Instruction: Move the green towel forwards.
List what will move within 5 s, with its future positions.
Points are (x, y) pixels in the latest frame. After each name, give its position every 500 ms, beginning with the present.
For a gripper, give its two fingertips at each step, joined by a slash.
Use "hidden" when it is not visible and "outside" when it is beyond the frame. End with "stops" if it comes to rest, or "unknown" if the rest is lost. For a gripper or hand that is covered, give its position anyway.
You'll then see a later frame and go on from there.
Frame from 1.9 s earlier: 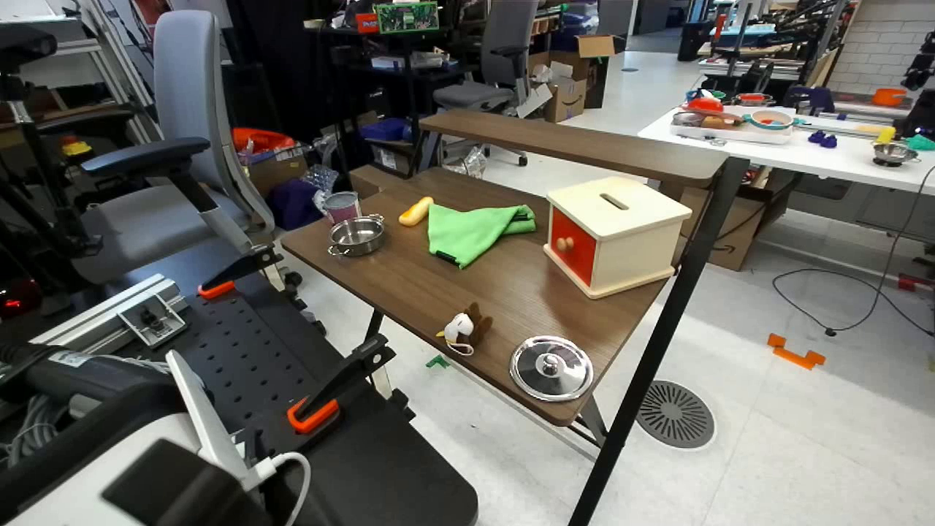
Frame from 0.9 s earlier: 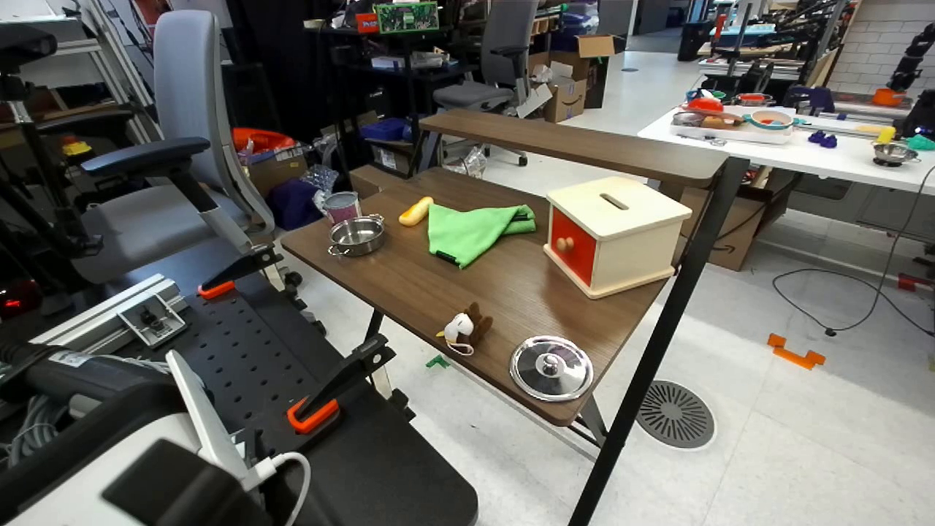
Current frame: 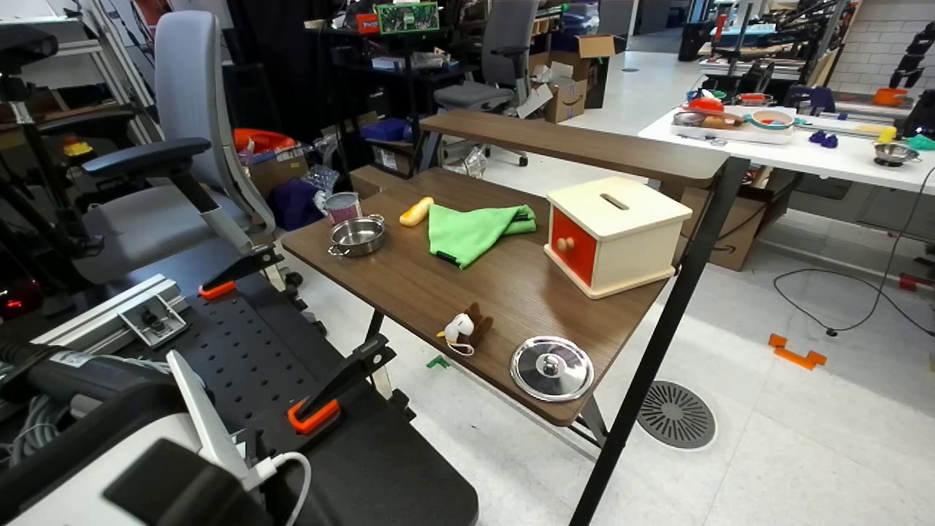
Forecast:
gripper: outside (295, 35)/(270, 16) (372, 130)/(356, 106) (420, 180)/(414, 152) (436, 221)/(440, 189) (430, 248)/(440, 214) (431, 260)/(443, 227) (433, 275)/(446, 242) (441, 275)/(447, 258) (444, 271)/(444, 268) (440, 275)/(444, 254)

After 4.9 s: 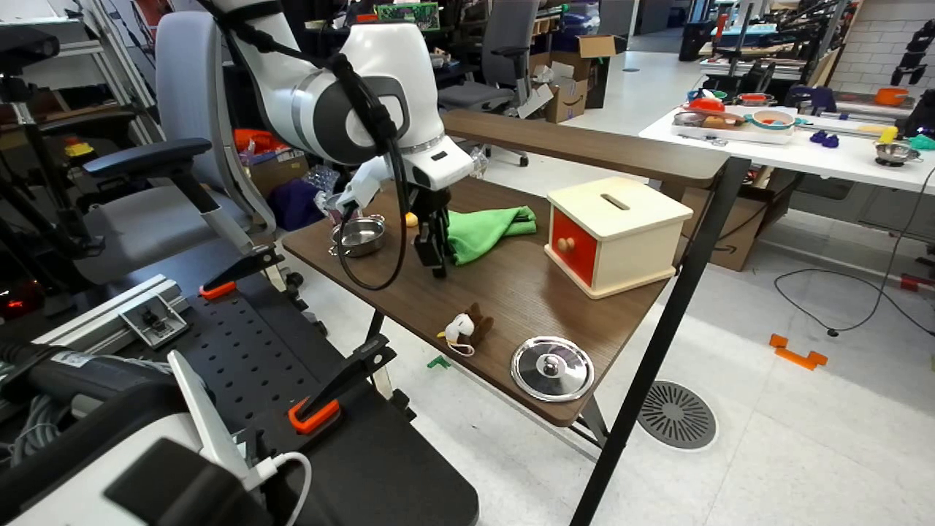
green towel: (476, 232) (476, 232) (475, 233) (474, 234) (472, 235) (471, 229) (470, 222) (464, 222) (448, 241) (432, 255) (418, 260)
gripper: (441, 275)/(445, 256) (439, 271)/(444, 239) (446, 267)/(451, 235) (448, 273)/(451, 256) (450, 265)/(450, 264) (448, 246)/(448, 245) (465, 175)/(465, 174) (458, 134)/(458, 133) (410, 191)/(410, 190) (360, 228)/(360, 228) (346, 265)/(344, 256)

